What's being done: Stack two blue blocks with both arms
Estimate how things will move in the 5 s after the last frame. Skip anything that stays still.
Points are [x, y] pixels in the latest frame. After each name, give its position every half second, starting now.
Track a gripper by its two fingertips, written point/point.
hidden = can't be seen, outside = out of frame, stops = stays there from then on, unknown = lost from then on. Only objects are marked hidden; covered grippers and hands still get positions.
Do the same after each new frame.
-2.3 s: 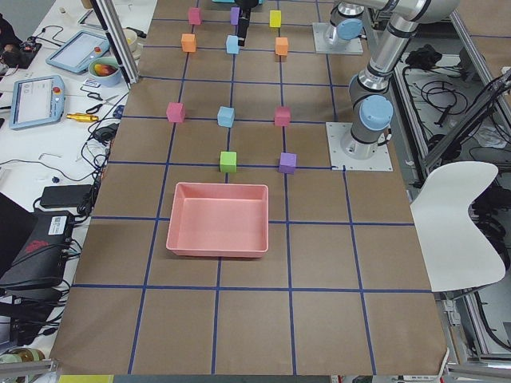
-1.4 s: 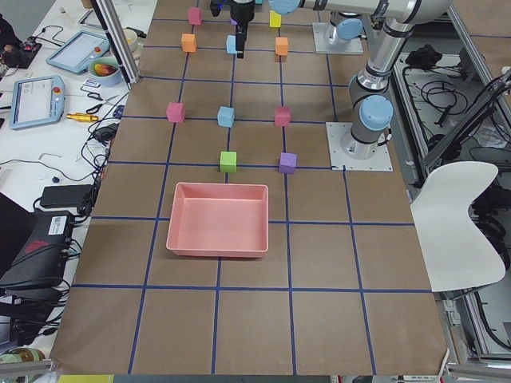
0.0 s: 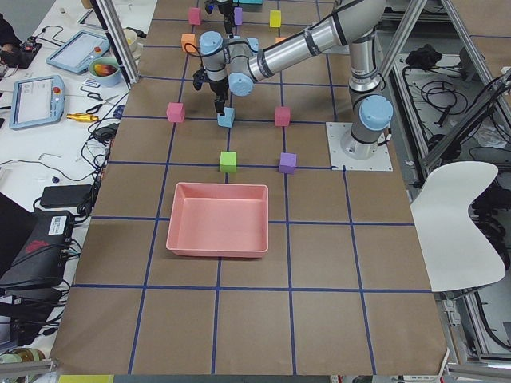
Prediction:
light blue block: [226, 117] [226, 117] [226, 117] [226, 115] [225, 113] [219, 108] [210, 101] [203, 95] [199, 91] [197, 87] [193, 77]
light blue block: [233, 44] [233, 44] [233, 44] [224, 47] [207, 53] [199, 61] [196, 70] [192, 74] stops
robot's left gripper: [223, 117]/[226, 102] [224, 121]/[227, 106] [225, 122]/[228, 107] [226, 123]/[228, 109] [226, 119]/[227, 110] [220, 114]/[221, 106] [210, 106]/[211, 98] [203, 100]/[205, 91] [199, 95]/[200, 86] [198, 93]/[200, 84] [194, 86]/[195, 77]
robot's right gripper: [232, 39]/[233, 28] [231, 46]/[233, 35] [230, 50]/[231, 41] [227, 47]/[229, 41] [209, 52]/[211, 46] [192, 66]/[193, 60] [192, 77]/[191, 71] [191, 79]/[190, 73] [187, 80]/[187, 74] [186, 77]/[189, 66] [190, 45]/[193, 34]

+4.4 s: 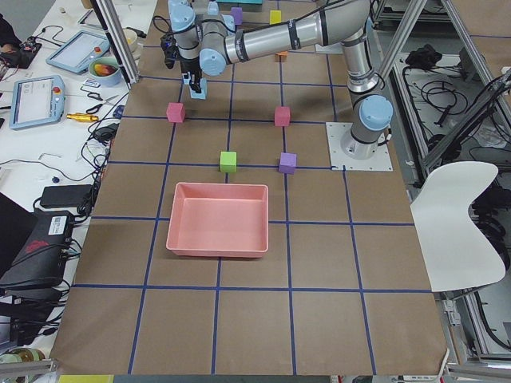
light blue block: [198, 89] [193, 79] [189, 69] [185, 60] [186, 62] stops
robot's left gripper: [199, 93]/[200, 85] [195, 89]/[196, 80] [190, 73]/[190, 64] [187, 65]/[186, 57] [188, 67]/[187, 59] [188, 68]/[187, 61] [188, 70]/[187, 62] [189, 70]/[188, 56] [188, 63]/[188, 48] [203, 61]/[206, 45] [233, 60]/[237, 45]
robot's right gripper: [186, 79]/[188, 69] [189, 53]/[192, 43] [204, 20]/[207, 10] [233, 7]/outside [241, 2]/outside outside stops

